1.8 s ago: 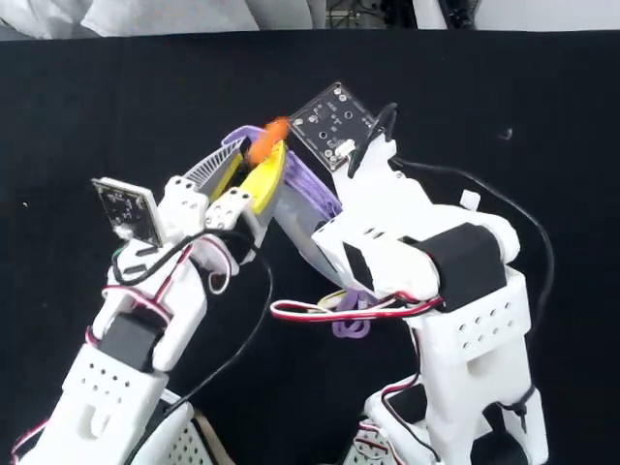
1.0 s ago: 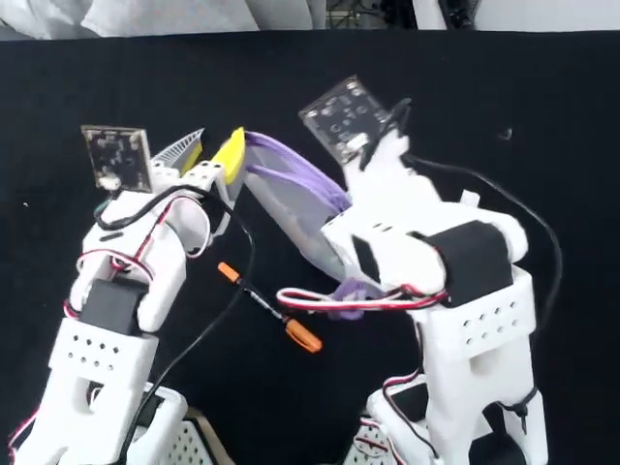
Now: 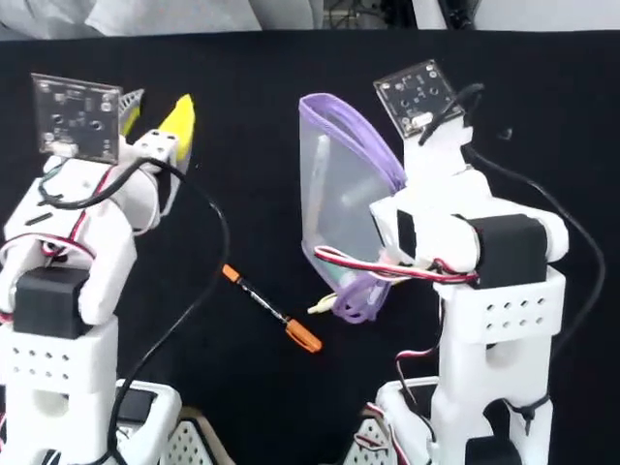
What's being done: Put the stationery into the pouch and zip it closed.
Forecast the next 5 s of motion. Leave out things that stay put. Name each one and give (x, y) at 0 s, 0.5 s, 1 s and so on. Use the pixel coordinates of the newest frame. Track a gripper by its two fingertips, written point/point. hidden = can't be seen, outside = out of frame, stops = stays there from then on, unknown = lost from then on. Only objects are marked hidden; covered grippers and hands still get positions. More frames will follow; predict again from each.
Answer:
translucent pouch with purple zipper: (355, 203) (355, 203) (355, 203) (355, 203) (355, 203) (355, 203) (351, 205) (332, 212) (316, 218) (309, 221) (306, 222)
orange and black marker: (270, 307) (270, 307) (270, 307) (271, 310) (274, 322) (275, 320) hidden hidden (130, 67) (160, 72) (183, 81)
left gripper: (143, 89)/(188, 94) (219, 201)/(244, 209) (236, 246)/(247, 262) (250, 286)/(248, 308) (251, 307)/(243, 325) (246, 301)/(244, 313) (219, 244)/(223, 254) (173, 158)/(185, 158) (143, 90)/(161, 82) (176, 94)/(194, 86) (200, 104)/(218, 95)
right gripper: (391, 201)/(405, 196) (391, 201)/(405, 196) (391, 201)/(405, 196) (391, 201)/(405, 196) (391, 201)/(405, 196) (391, 201)/(405, 196) (386, 204)/(399, 198) (359, 215)/(372, 207) (335, 226)/(348, 216) (325, 232)/(337, 223) (318, 235)/(330, 225)

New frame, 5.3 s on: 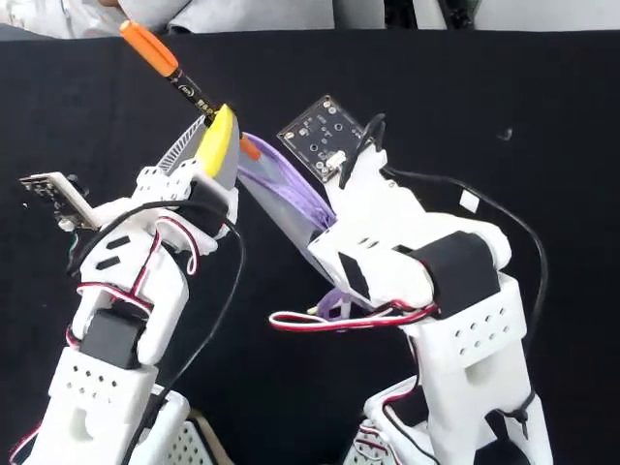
translucent pouch with purple zipper: (308, 221) (308, 221) (308, 221) (353, 205) (415, 199) (472, 191) (487, 194) stops
orange and black marker: (191, 91) (235, 105) hidden (344, 199) (387, 191) (443, 180) (459, 183) (461, 183) (463, 183) (461, 182) (458, 181)
left gripper: (207, 114)/(226, 105) (241, 125)/(261, 121) (241, 133)/(275, 128) (173, 118)/(208, 106) (205, 130)/(238, 128) (296, 190)/(325, 204) (348, 257)/(369, 277) (367, 276)/(380, 295) (362, 264)/(369, 278) (330, 223)/(339, 234) (298, 181)/(309, 190)
right gripper: (316, 232)/(328, 223) (316, 232)/(328, 223) (315, 232)/(327, 223) (365, 195)/(379, 188) (426, 171)/(441, 168) (485, 162)/(500, 162) (504, 163)/(518, 164) stops

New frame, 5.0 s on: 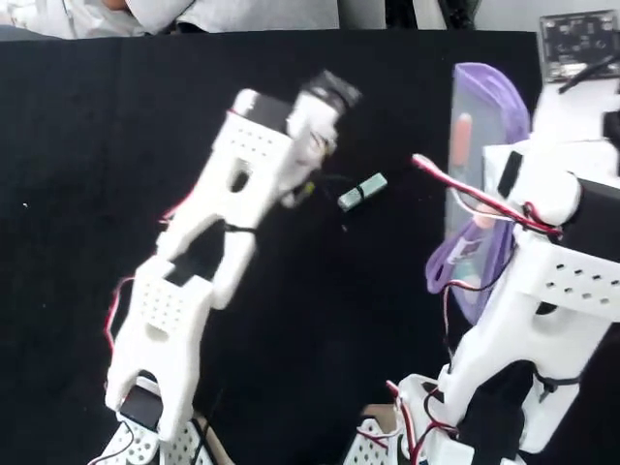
translucent pouch with purple zipper: (485, 194) (423, 205) (362, 216) (316, 230) (306, 241) (304, 246) (304, 249) (303, 251) (303, 253) (305, 251) (338, 241)
orange and black marker: (458, 181) (400, 196) (343, 210) (301, 229) (291, 242) (290, 250) (289, 254) (289, 257) (289, 260) (290, 257) (321, 243)
yellow pen: hidden hidden hidden (155, 85) (134, 96) (152, 103) (190, 125) (229, 159) (268, 193) (291, 231) (328, 237)
left gripper: (298, 181)/(309, 190) (251, 149)/(264, 153) (203, 117)/(218, 115) (161, 99)/(179, 93) (144, 110)/(163, 100) (162, 118)/(180, 107) (194, 131)/(216, 124) (225, 151)/(253, 150) (257, 170)/(289, 176) (245, 160)/(280, 159) (245, 150)/(279, 147)
right gripper: (501, 162)/(515, 163) (436, 174)/(450, 172) (370, 186)/(384, 181) (319, 204)/(332, 196) (308, 221)/(320, 211) (310, 229)/(322, 220) (310, 233)/(323, 223) (311, 234)/(323, 224) (311, 235)/(323, 225) (311, 234)/(324, 225) (344, 223)/(357, 215)

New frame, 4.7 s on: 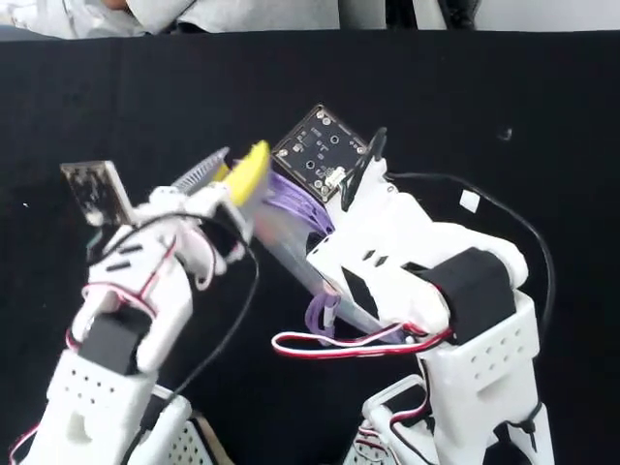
translucent pouch with purple zipper: (306, 250) (359, 236) (412, 222) (465, 207) (468, 209) (470, 210) (461, 211) (418, 215) (375, 219) (339, 223) (327, 226)
orange and black marker: (292, 255) (341, 235) (391, 215) (441, 196) (443, 197) (446, 199) (437, 200) (394, 206) (352, 212) (316, 218) (307, 225)
yellow pen: (296, 248) (348, 230) (400, 212) (452, 194) (455, 196) (456, 198) (448, 199) (406, 204) (364, 209) (328, 214) (317, 220)
mint green eraser: hidden hidden hidden (362, 192) hidden hidden hidden hidden hidden (179, 11) (183, 36)
left gripper: (229, 147)/(264, 141) (255, 152)/(289, 151) (282, 158)/(313, 161) (308, 163)/(337, 171) (334, 174)/(360, 187) (356, 184)/(377, 201) (350, 178)/(364, 191) (287, 120)/(306, 124) (224, 62)/(247, 57) (175, 21)/(201, 9) (178, 49)/(202, 38)
right gripper: (311, 233)/(324, 224) (367, 216)/(380, 209) (422, 199)/(436, 194) (478, 181)/(492, 179) (480, 181)/(494, 179) (481, 181)/(496, 179) (473, 182)/(487, 180) (429, 186)/(443, 182) (385, 190)/(399, 185) (347, 195)/(362, 188) (336, 201)/(350, 193)

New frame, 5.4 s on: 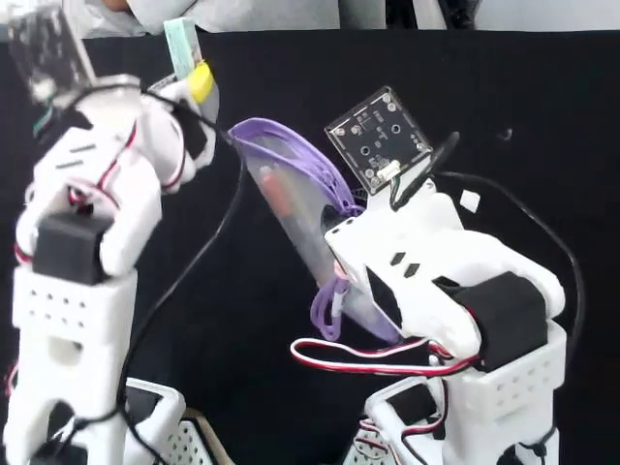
translucent pouch with purple zipper: (318, 229) (321, 232) (323, 240) (325, 249) (326, 258) (329, 263) (315, 239) (314, 210) (352, 202) (394, 197) (415, 196)
orange and black marker: (300, 231) (301, 233) (304, 243) (308, 255) (312, 266) (320, 278) (305, 248) (303, 211) (343, 202) (381, 192) (402, 190)
yellow pen: (308, 225) (310, 227) (314, 237) (319, 248) (324, 260) (330, 271) (314, 243) (311, 207) (350, 196) (388, 186) (409, 184)
mint green eraser: (186, 56) (241, 88) (250, 109) (247, 126) (245, 143) (255, 153) (269, 221) (289, 284) (304, 283) stops
left gripper: (180, 71)/(203, 61) (233, 102)/(258, 94) (242, 123)/(267, 115) (240, 140)/(265, 133) (238, 158)/(263, 150) (247, 166)/(272, 159) (248, 171)/(279, 165) (210, 159)/(244, 148) (170, 141)/(202, 128) (218, 181)/(250, 181) (267, 238)/(292, 248)
right gripper: (326, 206)/(341, 197) (326, 206)/(341, 197) (329, 210)/(344, 200) (333, 214)/(348, 204) (336, 219)/(353, 208) (328, 218)/(344, 207) (318, 207)/(334, 198) (326, 190)/(342, 182) (364, 172)/(379, 167) (402, 159)/(417, 156) (423, 155)/(439, 154)

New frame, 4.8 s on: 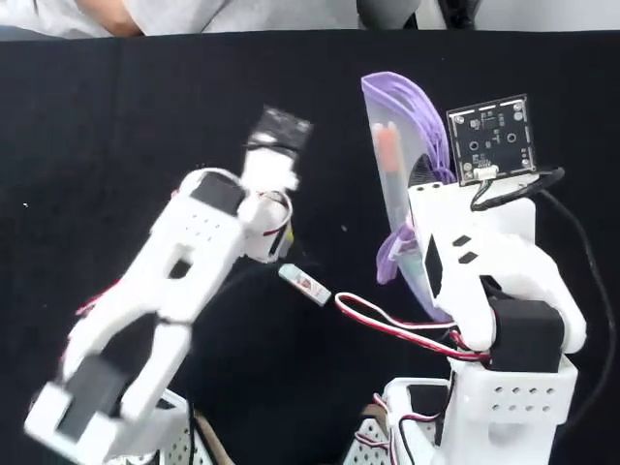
translucent pouch with purple zipper: (415, 196) (416, 196) (417, 196) (419, 195) (418, 193) (407, 197) (389, 208) (366, 223) (337, 244) (331, 250) (331, 250)
orange and black marker: (401, 190) (403, 190) (404, 190) (408, 189) (406, 188) (394, 192) (377, 205) (356, 221) (329, 240) (324, 247) (324, 247)
yellow pen: (409, 184) (410, 184) (412, 184) (415, 183) (414, 182) (402, 187) (384, 200) (363, 216) (335, 235) (329, 242) (329, 242)
mint green eraser: (304, 283) (304, 283) (304, 283) (305, 279) (299, 256) (265, 201) (215, 121) (189, 83) (200, 105) (230, 134) (248, 135)
left gripper: (260, 232)/(290, 239) (279, 246)/(295, 260) (298, 259)/(301, 281) (310, 268)/(305, 291) (302, 251)/(299, 269) (264, 195)/(265, 207) (205, 111)/(214, 109) (176, 72)/(191, 61) (193, 101)/(210, 91) (227, 134)/(245, 124) (243, 135)/(264, 127)
right gripper: (423, 155)/(439, 154) (423, 155)/(439, 154) (423, 155)/(439, 154) (424, 155)/(439, 154) (424, 155)/(439, 154) (417, 164)/(432, 162) (401, 188)/(416, 183) (380, 214)/(397, 205) (352, 241)/(371, 228) (345, 247)/(366, 231) (344, 246)/(366, 231)

